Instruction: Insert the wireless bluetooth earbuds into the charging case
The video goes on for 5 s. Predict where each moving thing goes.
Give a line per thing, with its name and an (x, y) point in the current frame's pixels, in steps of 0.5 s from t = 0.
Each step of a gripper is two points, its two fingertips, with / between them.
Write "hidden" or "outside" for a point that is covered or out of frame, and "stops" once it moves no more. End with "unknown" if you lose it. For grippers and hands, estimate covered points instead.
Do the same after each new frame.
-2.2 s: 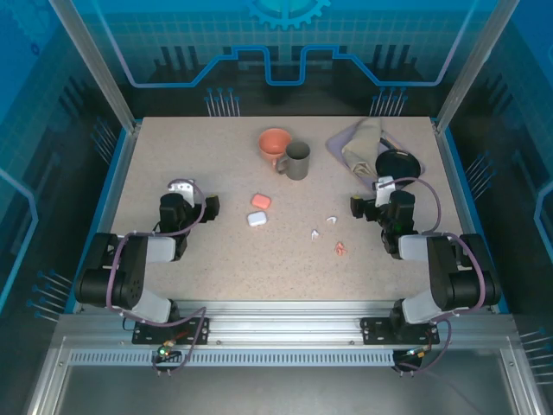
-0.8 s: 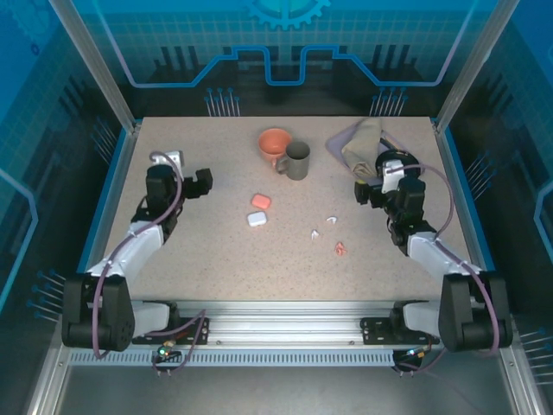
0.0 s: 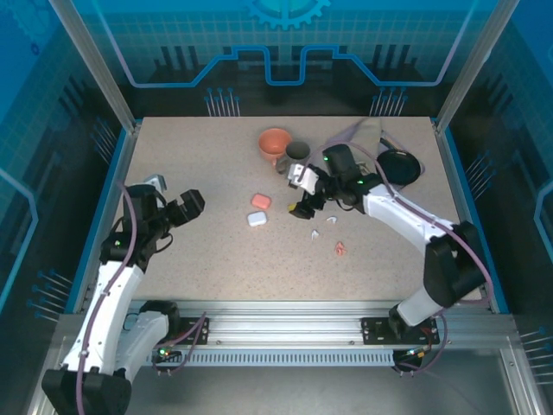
white charging case: (257, 219) (257, 219) (257, 219) (257, 219) (257, 219) (257, 220) (257, 221) (257, 221) (263, 217) (269, 209) (269, 206)
robot's left gripper: (170, 210)/(197, 197) (162, 217)/(191, 204) (162, 216)/(191, 204) (162, 216)/(191, 204) (162, 216)/(191, 204) (162, 216)/(191, 204) (162, 216)/(191, 204) (162, 216)/(191, 204) (171, 215)/(198, 204) (212, 222)/(229, 212) (244, 220)/(257, 214)
robot's right gripper: (290, 207)/(297, 180) (263, 221)/(259, 198) (258, 229)/(253, 209) (260, 230)/(255, 211) (260, 230)/(256, 213) (258, 231)/(255, 216) (259, 231)/(256, 217) (259, 230)/(257, 218) (265, 228)/(264, 216) (273, 215)/(274, 203) (267, 214)/(268, 201)

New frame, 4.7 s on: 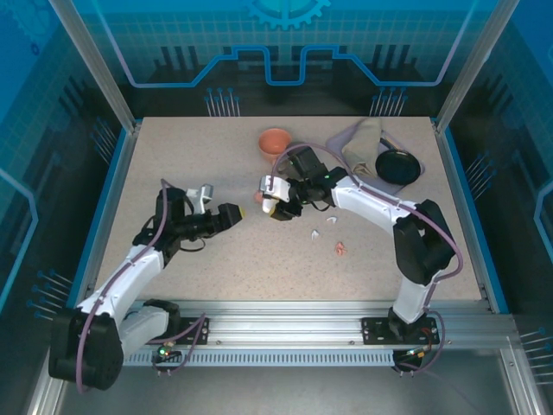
robot's left gripper: (229, 222)/(244, 214) (250, 216)/(262, 210) (258, 213)/(265, 210) (261, 213)/(264, 212) (259, 209)/(263, 208) (262, 203)/(265, 206) (266, 210)/(268, 216) stops
robot's right gripper: (271, 213)/(272, 201) (266, 218)/(266, 205) (264, 219)/(265, 207) (264, 219)/(265, 207) (267, 222)/(269, 201) (296, 217)/(306, 188) (298, 230)/(307, 198) (285, 224)/(290, 200) (277, 219)/(281, 197) (276, 216)/(280, 194) (277, 214)/(281, 193)

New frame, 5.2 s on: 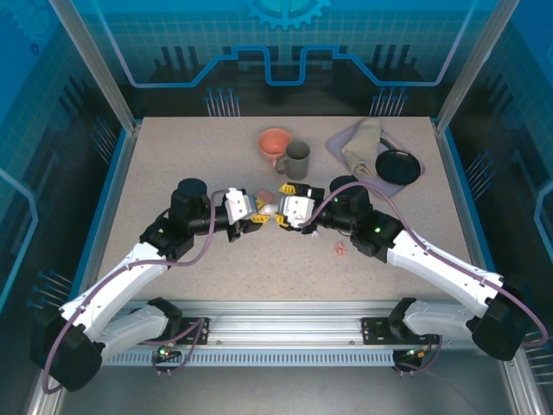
robot's left gripper: (267, 210)/(268, 217) (267, 213)/(269, 220) (266, 214)/(267, 220) (261, 212)/(264, 218) (255, 212)/(258, 219) stops
robot's right gripper: (277, 213)/(281, 191) (280, 206)/(285, 185) (296, 200)/(307, 172) (337, 192)/(356, 184) (325, 219)/(339, 217) (309, 227)/(323, 223) (305, 232)/(318, 228) (306, 235)/(318, 232) stops

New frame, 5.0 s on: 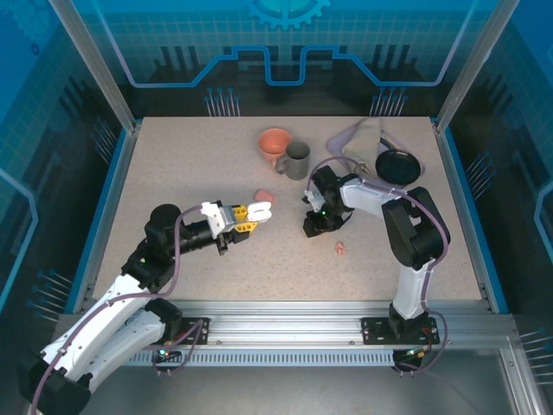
white charging case: (259, 212) (259, 213) (259, 213) (259, 211) (260, 207) (262, 200) (271, 198) (276, 199) stops
white earbud: hidden hidden (308, 238) (308, 235) hidden (309, 184) (296, 188) (279, 195) (274, 199) stops
robot's left gripper: (254, 215)/(256, 222) (254, 215)/(256, 222) (253, 216)/(256, 223) (253, 216)/(256, 223) (256, 210)/(259, 216) (257, 204)/(261, 208) (269, 201)/(272, 206) (273, 201)/(276, 207) stops
robot's right gripper: (309, 236)/(317, 234) (306, 236)/(314, 233) (306, 235)/(312, 233) (306, 234)/(310, 233) (308, 222)/(313, 220) (313, 187)/(317, 183) (296, 182)/(300, 177) (281, 193)/(285, 186) (272, 197)/(276, 190) (271, 197)/(276, 190) (270, 201)/(275, 193)

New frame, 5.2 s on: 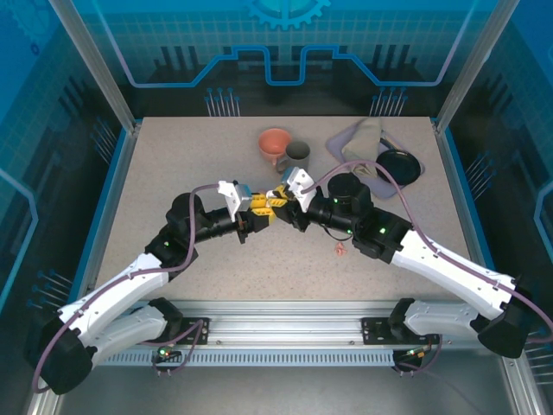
white charging case: (277, 201) (277, 199) (277, 198) (273, 196) (270, 198) (269, 200) (267, 200) stops
white earbud: (274, 201) (274, 202) (274, 203) (270, 202) (267, 204) (265, 206) (263, 206) stops
robot's left gripper: (274, 203)/(276, 209) (274, 203)/(276, 209) (273, 200)/(276, 207) (268, 199)/(271, 206) (265, 201)/(268, 208) (264, 203)/(267, 210) (262, 204)/(265, 211) stops
robot's right gripper: (270, 201)/(275, 193) (268, 206)/(275, 193) (292, 177)/(306, 162) (323, 171)/(341, 168) (328, 210)/(342, 210) (328, 218)/(341, 217) (323, 214)/(337, 213) (320, 223)/(333, 222) (319, 226)/(332, 224) (321, 229)/(330, 221) (320, 231)/(326, 220)

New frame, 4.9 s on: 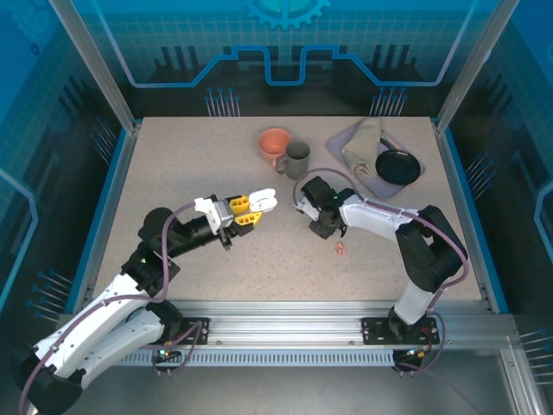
robot's right gripper: (322, 229)/(329, 219) (319, 229)/(324, 219) (320, 230)/(325, 221) (322, 229)/(326, 223) (326, 227)/(328, 224) (323, 228)/(326, 225) (323, 224)/(326, 223) (315, 227)/(317, 227) (317, 229)/(319, 230) (324, 226)/(330, 228) (318, 226)/(328, 220)

